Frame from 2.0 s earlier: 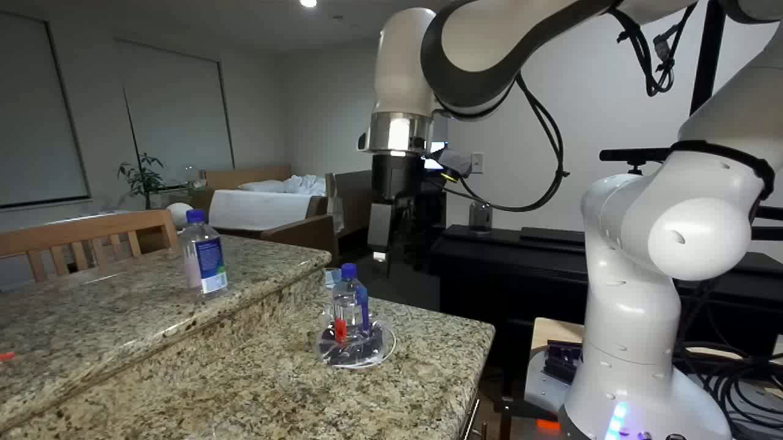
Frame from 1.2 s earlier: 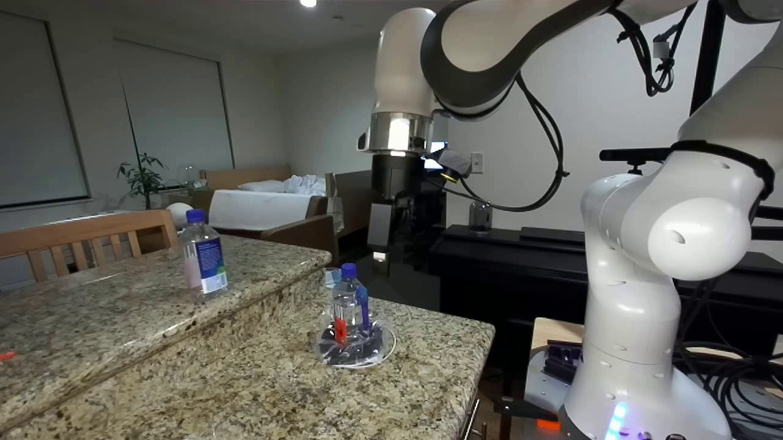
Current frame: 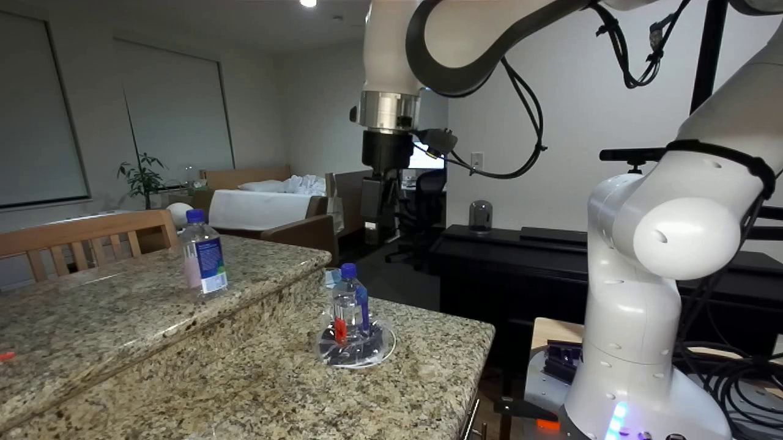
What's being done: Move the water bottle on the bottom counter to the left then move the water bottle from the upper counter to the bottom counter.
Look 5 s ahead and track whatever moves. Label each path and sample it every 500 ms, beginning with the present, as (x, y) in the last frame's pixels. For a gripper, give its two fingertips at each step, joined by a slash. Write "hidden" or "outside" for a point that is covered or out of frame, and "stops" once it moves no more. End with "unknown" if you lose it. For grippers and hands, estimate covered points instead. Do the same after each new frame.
gripper: (387, 226)/(372, 243) (375, 222)/(356, 237) (375, 227)/(354, 241) (370, 250)/(349, 264) (353, 265)/(330, 278) (348, 276)/(338, 284) (341, 273)/(339, 274) (346, 264)/(337, 271) (356, 262)/(338, 277) (353, 274)/(345, 281) (350, 268)/(342, 276)

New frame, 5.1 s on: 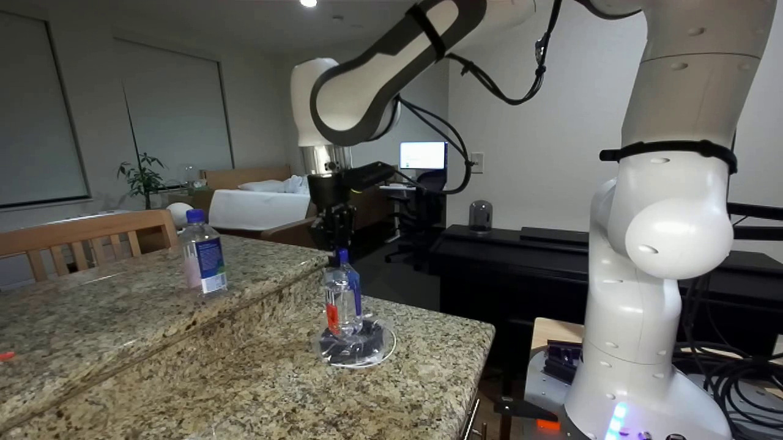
blue-capped water bottle: (343, 297) (300, 292) (296, 323) (294, 357) (292, 386) stops
gripper: (345, 260)/(336, 267) (303, 246)/(293, 253) (283, 293)/(274, 302) (285, 321)/(275, 337) (267, 284)/(245, 306) (251, 208)/(222, 221) (237, 193)/(201, 201) (229, 229)/(191, 241) (204, 216)/(163, 224) (206, 214)/(171, 221) (212, 220)/(180, 228)

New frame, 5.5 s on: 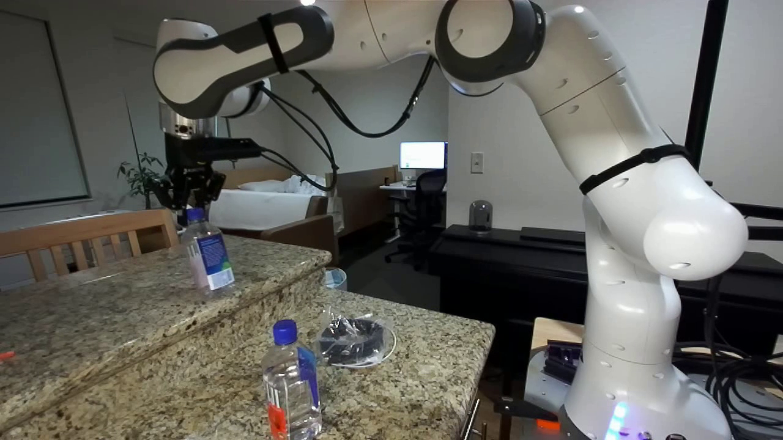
blue-capped water bottle: (207, 252) (264, 292) (288, 322) (309, 352) (326, 378) stops
gripper: (199, 221)/(184, 225) (196, 224)/(192, 225) (211, 201)/(203, 203) (270, 202)/(246, 212) (333, 228)/(309, 243) (402, 266)/(392, 280) (435, 306)/(428, 322) (383, 329)/(368, 355) (379, 335)/(364, 363) (375, 357)/(360, 389) (377, 374)/(363, 404)

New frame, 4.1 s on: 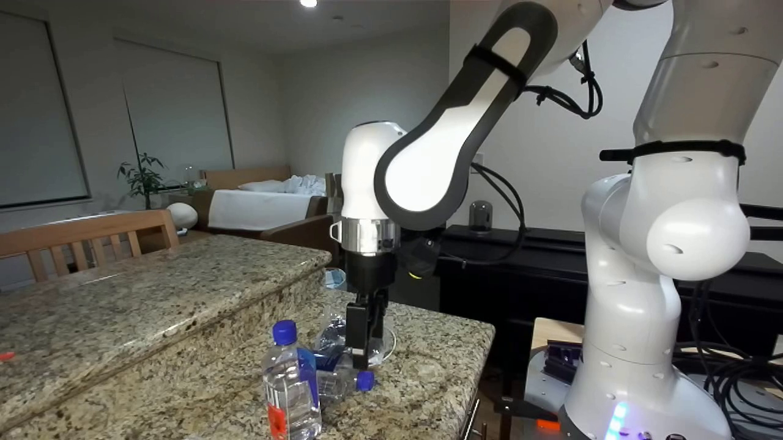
blue-capped water bottle: (325, 379) (325, 379) (325, 379) (322, 378) (295, 347) (300, 319) (299, 306) (284, 295) (293, 280) (315, 276) (320, 288)
gripper: (376, 338)/(361, 367) (377, 362)/(363, 395) (374, 378)/(362, 404) (369, 390)/(363, 402) (348, 359)/(341, 369) (353, 319)/(346, 324) (361, 292)/(354, 294) (332, 279)/(323, 281) (332, 254)/(321, 258) (349, 238)/(339, 243) (346, 241)/(336, 245)

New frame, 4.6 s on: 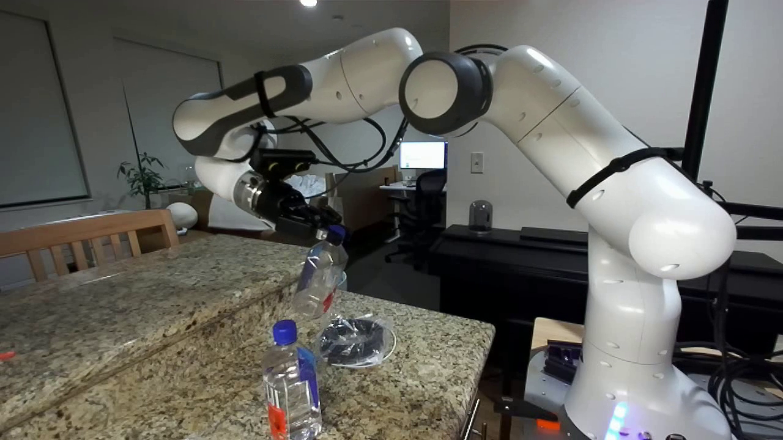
blue-capped water bottle: (319, 276) (320, 290) (320, 305) (322, 316) (324, 321) (324, 326) (321, 327) (319, 329) (320, 333) (322, 339) (326, 348)
gripper: (351, 237)/(341, 241) (343, 245)/(333, 248) (341, 262)/(331, 267) (348, 268)/(338, 273) (349, 273)/(340, 279) (348, 276)/(339, 283) (349, 281)/(340, 288) (344, 281)/(335, 287) (343, 281)/(334, 287) (344, 282)/(335, 289) (348, 297)/(340, 305)

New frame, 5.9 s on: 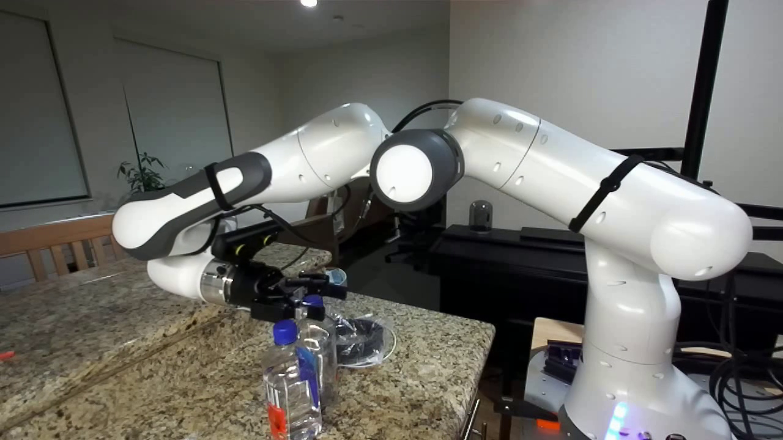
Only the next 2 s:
gripper: (345, 294)/(325, 313) (339, 284)/(313, 309) (309, 263)/(276, 284) (278, 251)/(240, 274) (245, 264)/(194, 288)

